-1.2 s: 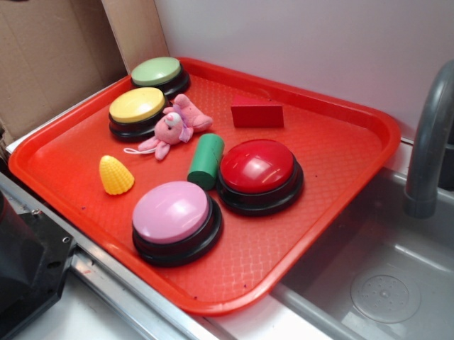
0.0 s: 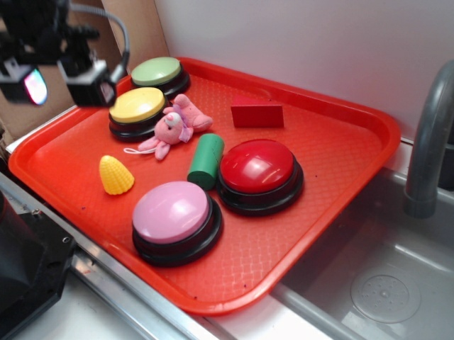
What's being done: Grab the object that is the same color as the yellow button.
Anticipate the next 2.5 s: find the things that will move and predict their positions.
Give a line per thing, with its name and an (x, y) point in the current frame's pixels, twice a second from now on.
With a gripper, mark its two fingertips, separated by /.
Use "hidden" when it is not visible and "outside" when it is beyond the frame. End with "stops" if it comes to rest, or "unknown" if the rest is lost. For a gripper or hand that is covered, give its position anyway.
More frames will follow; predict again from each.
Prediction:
yellow toy corn: (116, 176) (112, 177) (108, 178) (104, 179) (104, 129) (108, 52)
robot's right gripper: (43, 101)/(98, 103) (60, 151)/(115, 146) (85, 179)/(136, 176) (97, 184)/(135, 181) (98, 149)/(134, 149) (115, 60)/(147, 61)

